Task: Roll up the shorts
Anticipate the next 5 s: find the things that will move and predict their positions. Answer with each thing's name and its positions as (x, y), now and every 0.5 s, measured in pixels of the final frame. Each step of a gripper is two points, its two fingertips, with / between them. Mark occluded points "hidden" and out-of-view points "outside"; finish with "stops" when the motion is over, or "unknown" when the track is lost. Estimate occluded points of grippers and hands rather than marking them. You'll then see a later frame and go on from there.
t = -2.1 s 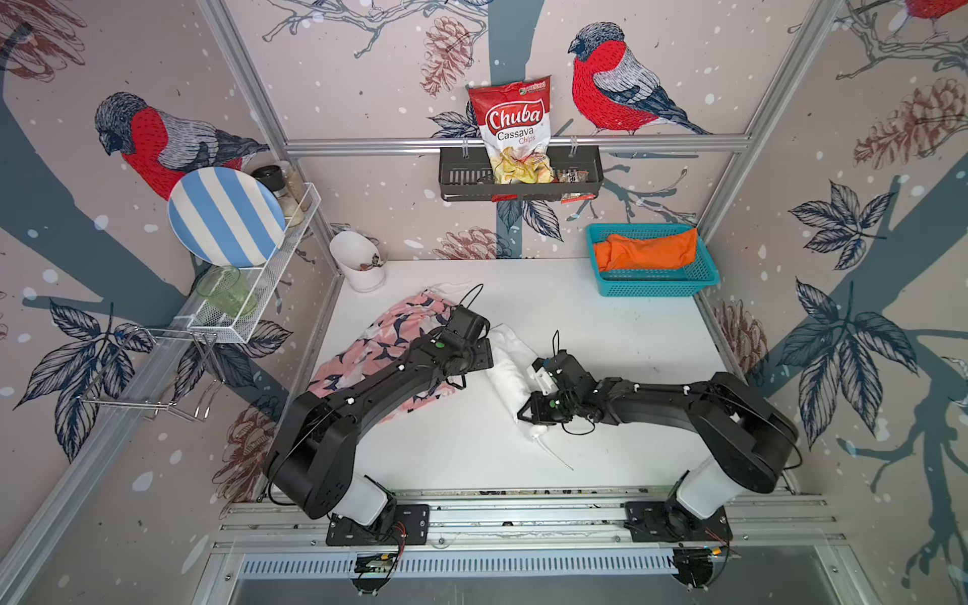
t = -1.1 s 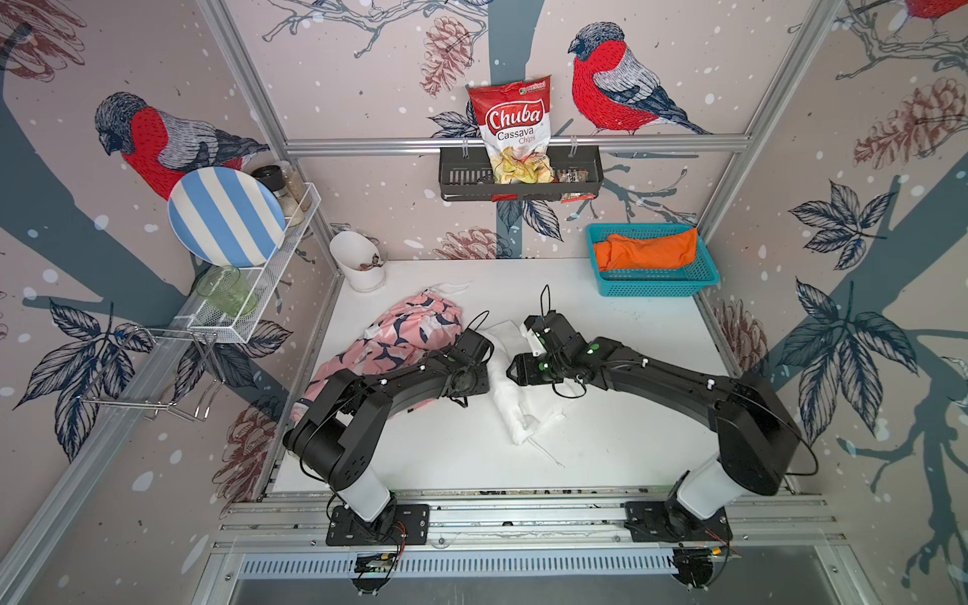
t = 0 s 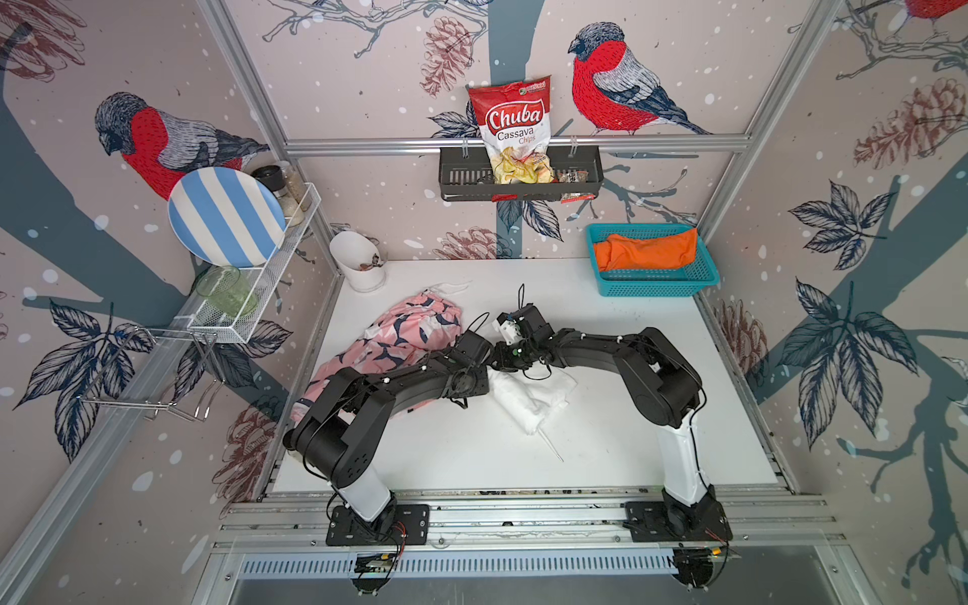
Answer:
white shorts: (529, 384) (528, 383) (524, 379) (518, 374) (518, 367) (518, 358) (519, 356) (516, 362) (507, 375) stops
robot's left gripper: (469, 386)/(483, 384) (470, 378)/(484, 376) (470, 376)/(484, 374) (470, 373)/(484, 371) (478, 349)/(491, 347) (474, 334)/(486, 332) (474, 337)/(486, 335) (474, 336)/(487, 335) (459, 340)/(479, 337) (467, 375)/(491, 369) (482, 373)/(502, 365)
robot's right gripper: (483, 366)/(486, 366) (492, 355)/(504, 355) (500, 401)/(521, 390) (518, 401)/(520, 400) (529, 391)/(529, 391) (534, 380)/(534, 380) (512, 360)/(533, 351) (508, 360)/(516, 354) (503, 381)/(503, 382) (504, 376)/(504, 377) (505, 374)/(511, 377)

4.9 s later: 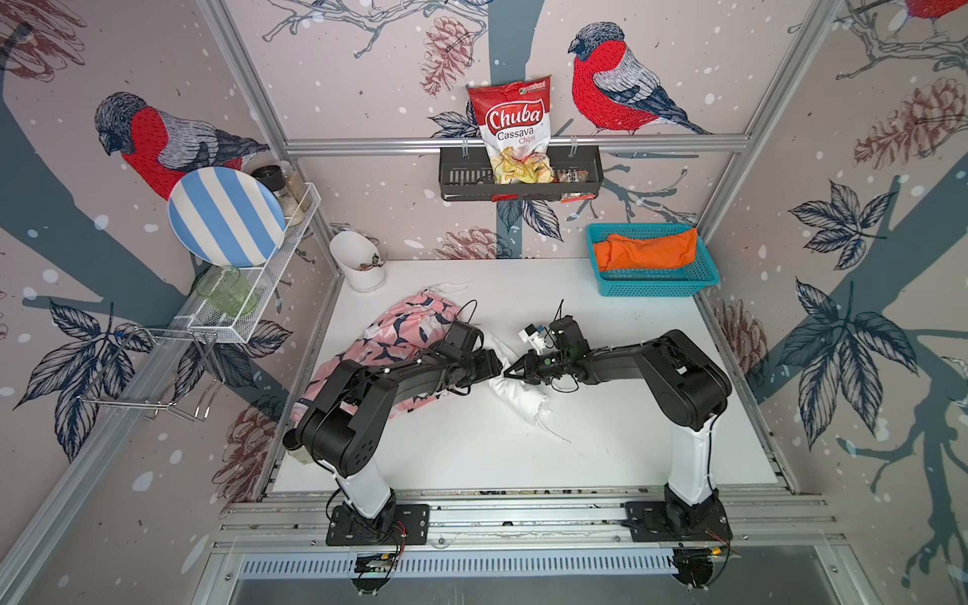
robot's left gripper: (480, 374)/(501, 366) (484, 370)/(503, 364) (484, 370)/(504, 364) (477, 359)/(498, 353) (481, 333)/(502, 329) (478, 323)/(501, 320) (456, 306)/(482, 303) (419, 328)/(447, 325) (413, 337)/(441, 334) stops
robot's right gripper: (505, 376)/(507, 376) (511, 366)/(531, 362) (507, 407)/(531, 385) (527, 391)/(528, 391) (549, 393)/(549, 393) (545, 375)/(561, 375) (509, 359)/(530, 349) (502, 372)/(527, 356) (512, 370)/(532, 361) (499, 359)/(528, 346) (497, 370)/(527, 356)

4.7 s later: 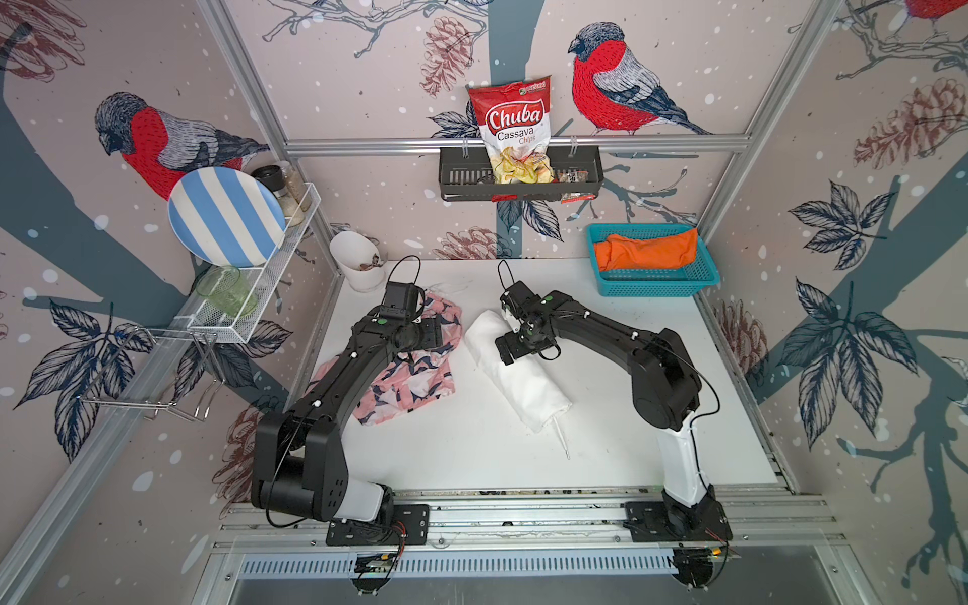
white shorts: (516, 369) (516, 370) (515, 371) (514, 371) (518, 355) (528, 312) (603, 247) (655, 248) (652, 254) (651, 259) (652, 262)
robot's right gripper: (501, 359)/(531, 347) (498, 368)/(528, 352) (495, 368)/(525, 350) (501, 377)/(528, 364) (506, 357)/(519, 358) (521, 304)/(526, 309) (601, 238)/(602, 243) (663, 235)/(661, 242) (665, 244)/(664, 253) (648, 261)/(648, 272) (650, 250)/(647, 279)

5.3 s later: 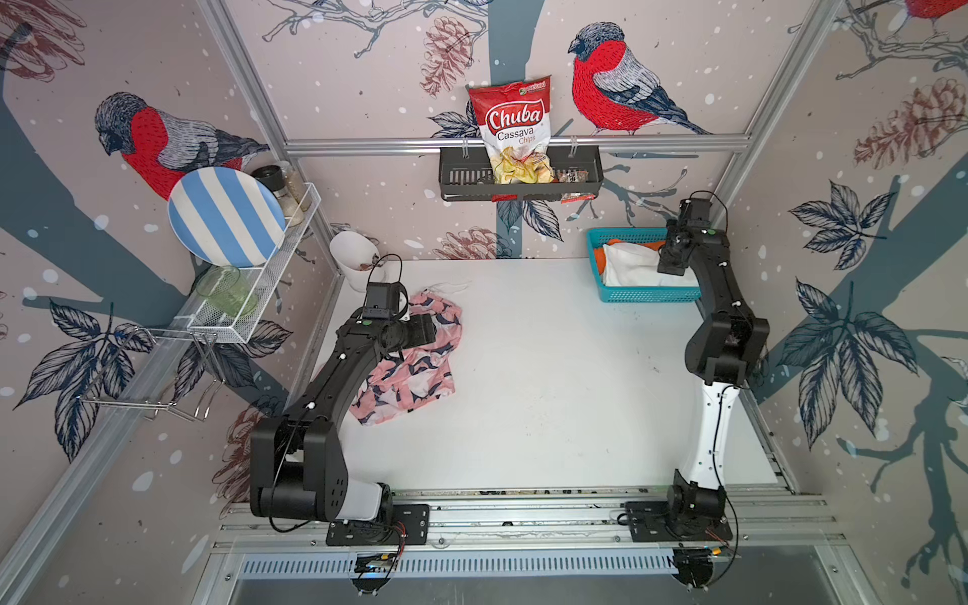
pink shark-print shorts: (387, 361) (387, 361) (387, 361) (389, 361) (415, 362) (484, 379) (465, 368) (470, 367) (484, 362) stops
robot's left gripper: (408, 335)/(435, 329) (408, 336)/(436, 329) (404, 339)/(431, 331) (422, 355)/(447, 349) (447, 357)/(447, 357) (508, 333)/(509, 333) (462, 330)/(479, 330) (448, 348)/(472, 347) (427, 379)/(453, 375) (452, 354)/(470, 346) (472, 345)/(473, 344)
robot's right gripper: (670, 233)/(664, 266) (641, 230)/(640, 261) (632, 228)/(631, 256) (602, 222)/(625, 244) (585, 297)/(612, 305) (573, 314)/(593, 319) (529, 340)/(550, 338) (519, 347)/(521, 346) (553, 325)/(553, 325) (554, 332)/(554, 332) (553, 334)/(553, 334)

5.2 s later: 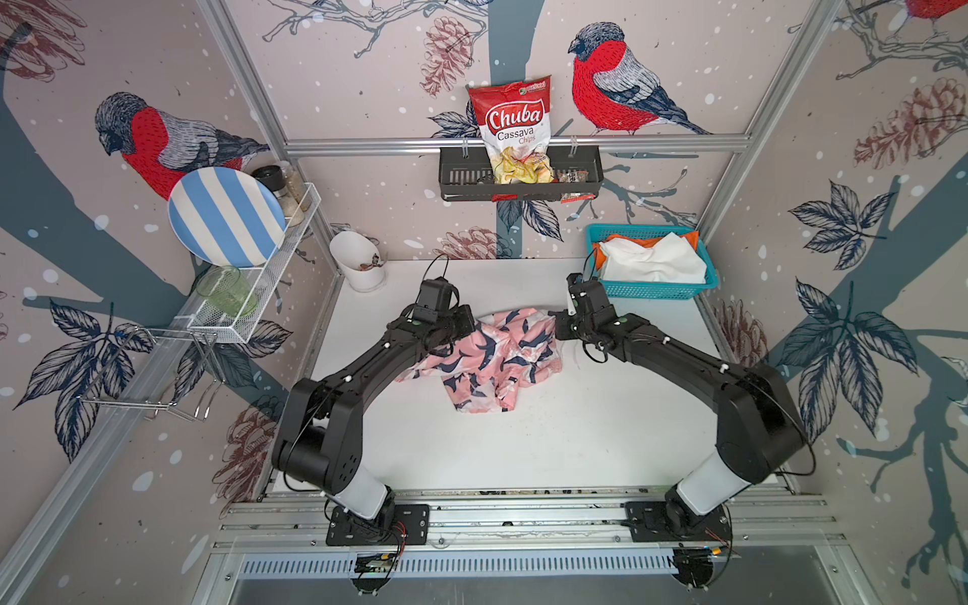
pink shark-print shorts: (490, 358) (501, 305) (517, 308) (548, 345) (567, 355) (562, 353) (534, 350) (504, 351) stops
robot's left gripper: (472, 322)/(473, 321) (413, 244)/(413, 244) (347, 146)/(348, 146) (451, 232)/(457, 230) (460, 312)/(480, 308) (514, 381)/(532, 379) (459, 353)/(474, 347) (427, 340)/(443, 332) (418, 360)/(436, 350) (414, 445)/(430, 428) (421, 449)/(431, 439)
robot's right gripper: (561, 319)/(561, 319) (642, 254)/(642, 254) (667, 208)/(667, 208) (613, 258)/(616, 259) (596, 286)/(616, 289) (598, 324)/(618, 327) (612, 340)/(631, 346) (589, 359)/(604, 365) (584, 376)/(597, 381) (601, 377)/(617, 383) (601, 381)/(617, 388)

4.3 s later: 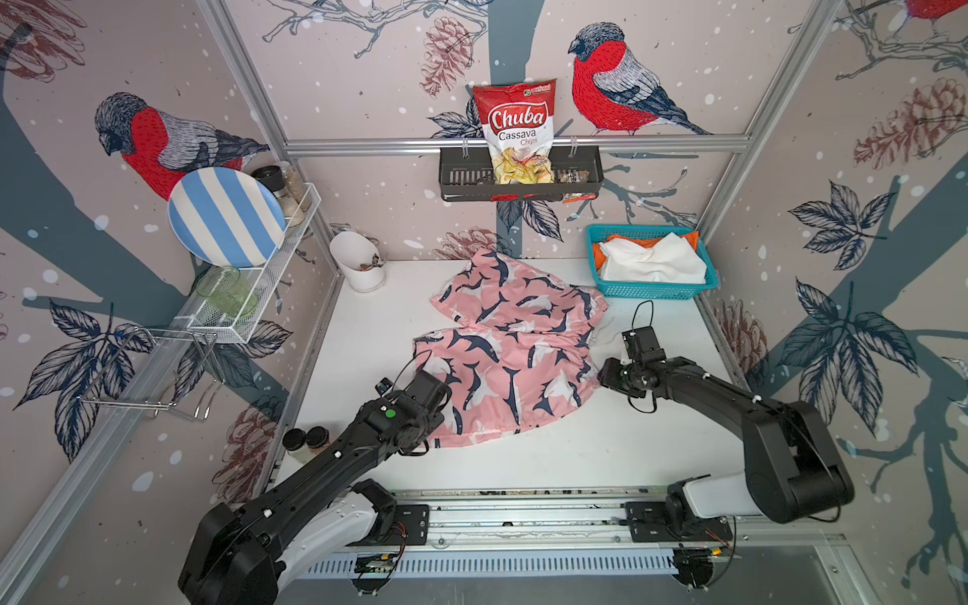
pink shark-print shorts: (508, 352) (508, 352) (508, 352) (512, 338) (514, 333) (511, 343) (518, 331) (532, 321) (544, 324) (539, 330) (525, 365)
robot's left gripper: (416, 428)/(432, 413) (415, 455)/(432, 437) (427, 439)/(427, 439) (428, 424)/(428, 424) (399, 349)/(399, 349) (393, 325)/(393, 325) (460, 250)/(460, 250) (488, 235)/(510, 232) (493, 316)/(514, 315) (484, 324)/(503, 322) (480, 309)/(499, 308)
robot's right gripper: (598, 377)/(614, 383) (603, 381)/(620, 388) (592, 381)/(604, 392) (596, 380)/(597, 381) (610, 350)/(611, 350) (581, 401)/(582, 402) (606, 348)/(607, 348) (626, 324)/(646, 339) (591, 320)/(613, 326) (569, 368)/(591, 371) (503, 366)/(521, 368)

